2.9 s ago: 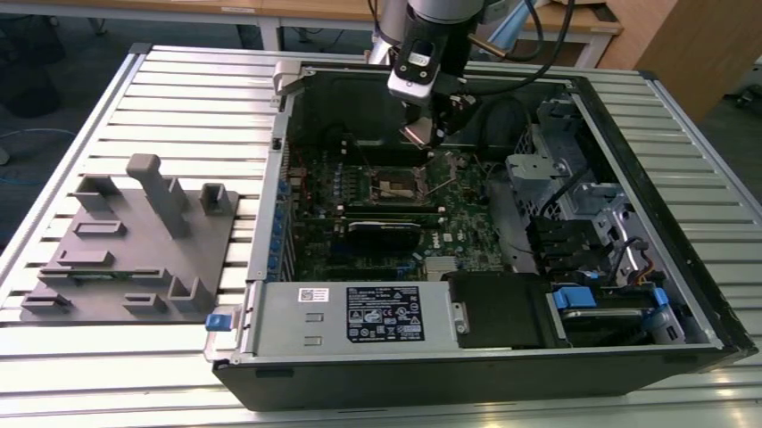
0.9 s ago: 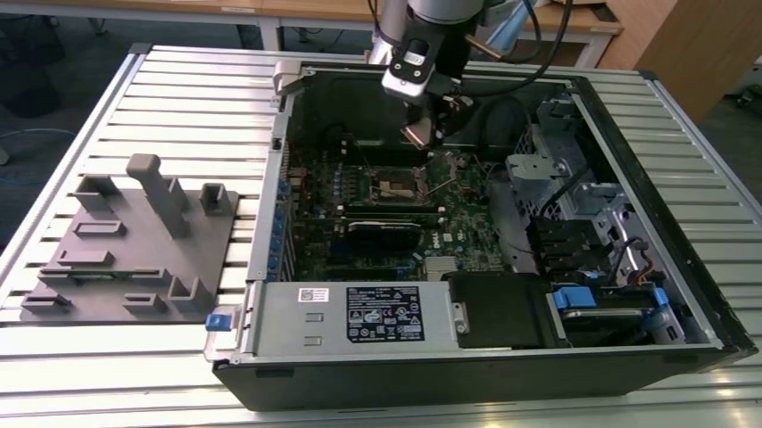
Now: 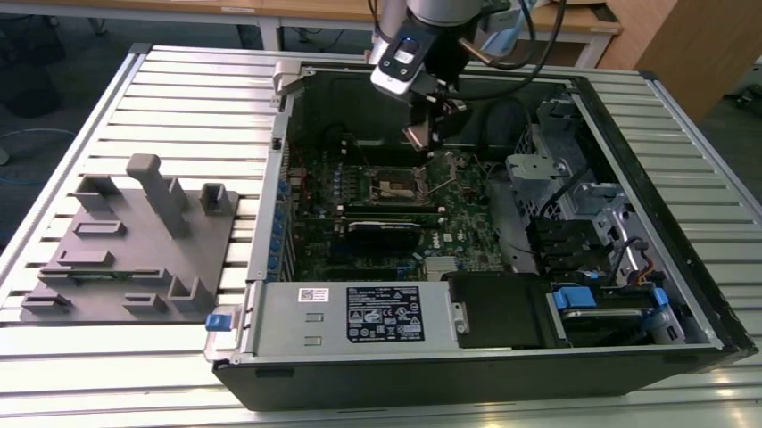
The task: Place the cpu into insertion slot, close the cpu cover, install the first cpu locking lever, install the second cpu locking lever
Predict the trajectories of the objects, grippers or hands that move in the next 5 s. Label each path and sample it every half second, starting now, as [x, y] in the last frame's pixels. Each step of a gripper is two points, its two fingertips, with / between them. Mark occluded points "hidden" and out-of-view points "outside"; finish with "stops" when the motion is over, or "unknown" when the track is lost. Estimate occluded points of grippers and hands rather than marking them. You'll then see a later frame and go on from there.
silver cpu chip: [419, 136] [419, 137] [420, 138] [420, 139] [420, 140] [419, 141] [417, 141] [415, 141] [413, 142] [411, 145] [410, 149]
gripper: [432, 157]/[417, 136] [431, 159]/[419, 137] [430, 160]/[421, 138] [429, 162]/[422, 139] [428, 162]/[423, 140] [426, 163]/[421, 140] [421, 164]/[416, 141] [421, 164]/[416, 141] [420, 165]/[414, 142] [418, 168]/[412, 145] [416, 172]/[410, 149]

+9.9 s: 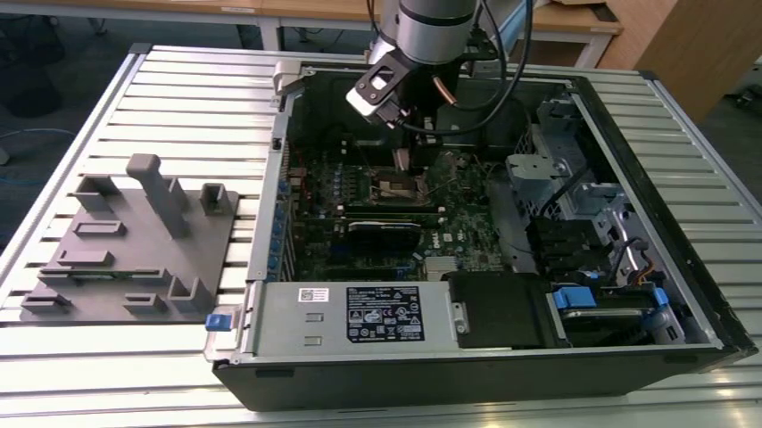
silver cpu chip: [407, 158] [406, 160] [405, 162] [405, 163] [404, 163] [404, 164] [404, 164] [403, 165] [401, 166] stops

